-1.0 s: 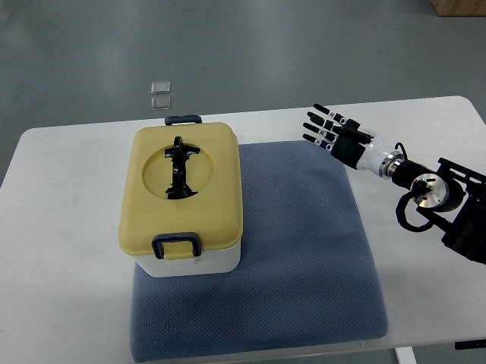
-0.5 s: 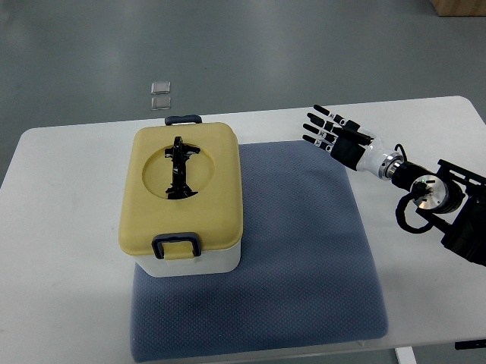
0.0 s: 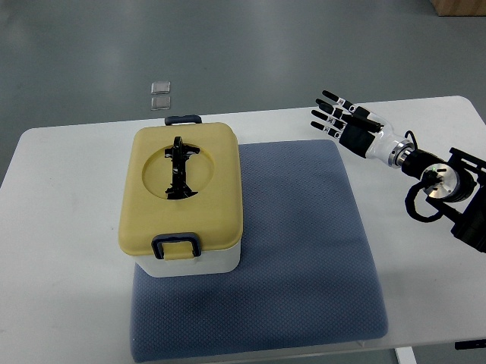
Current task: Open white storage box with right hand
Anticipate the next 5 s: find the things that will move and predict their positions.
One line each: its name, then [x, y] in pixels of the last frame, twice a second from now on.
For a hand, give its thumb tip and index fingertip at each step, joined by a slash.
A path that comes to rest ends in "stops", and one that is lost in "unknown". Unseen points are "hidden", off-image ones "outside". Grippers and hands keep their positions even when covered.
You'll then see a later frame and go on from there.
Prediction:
yellow box lid with black handle: [182, 187] [182, 187] [182, 187] [182, 187] [182, 187] [182, 187] [182, 187] [178, 184] [169, 174] [188, 149] [303, 114]
white and black robot hand: [342, 117]/[323, 93] [342, 100]/[323, 68] [283, 99]/[267, 42] [248, 133]/[180, 86] [212, 161]/[132, 134] [203, 174]/[126, 157] [198, 173]/[134, 162] [190, 162]/[141, 155] [178, 138]/[143, 134] [197, 104]/[174, 99] [317, 76]/[294, 65]

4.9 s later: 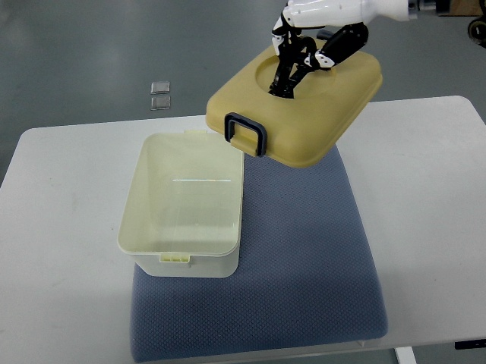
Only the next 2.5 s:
yellow box lid with black handle: [295, 102] [336, 160] [322, 199] [312, 217] [310, 220] [310, 220]
white and black robot hand: [308, 62]/[284, 52] [355, 131]/[336, 121] [336, 169]/[308, 163] [327, 153]/[282, 104] [342, 72]/[318, 31] [350, 74]/[329, 53]

